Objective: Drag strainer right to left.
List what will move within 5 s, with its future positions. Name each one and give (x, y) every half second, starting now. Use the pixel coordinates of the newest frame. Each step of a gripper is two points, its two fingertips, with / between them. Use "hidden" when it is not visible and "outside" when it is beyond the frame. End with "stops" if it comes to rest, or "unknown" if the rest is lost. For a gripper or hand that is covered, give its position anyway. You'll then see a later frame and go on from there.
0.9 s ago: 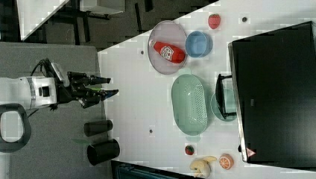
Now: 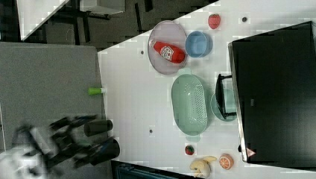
green oval strainer: (190, 105) (190, 105) (190, 105) (190, 105) (184, 107) (178, 109) (169, 109) (161, 109) (154, 108) (147, 108) (142, 110)
black robot gripper: (98, 117)/(114, 138) (127, 109)/(139, 130) (156, 101)/(164, 122) (185, 93)/(189, 113) (181, 97)/(184, 116) (176, 101)/(178, 120) (169, 102)/(171, 119) (161, 102)/(163, 119) (152, 99)/(154, 116) (143, 97)/(145, 113) (138, 98)/(140, 114)

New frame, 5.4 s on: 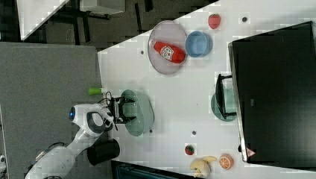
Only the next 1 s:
black robot gripper: (135, 101)/(136, 117) (132, 105)/(133, 122) (130, 109)/(130, 126)

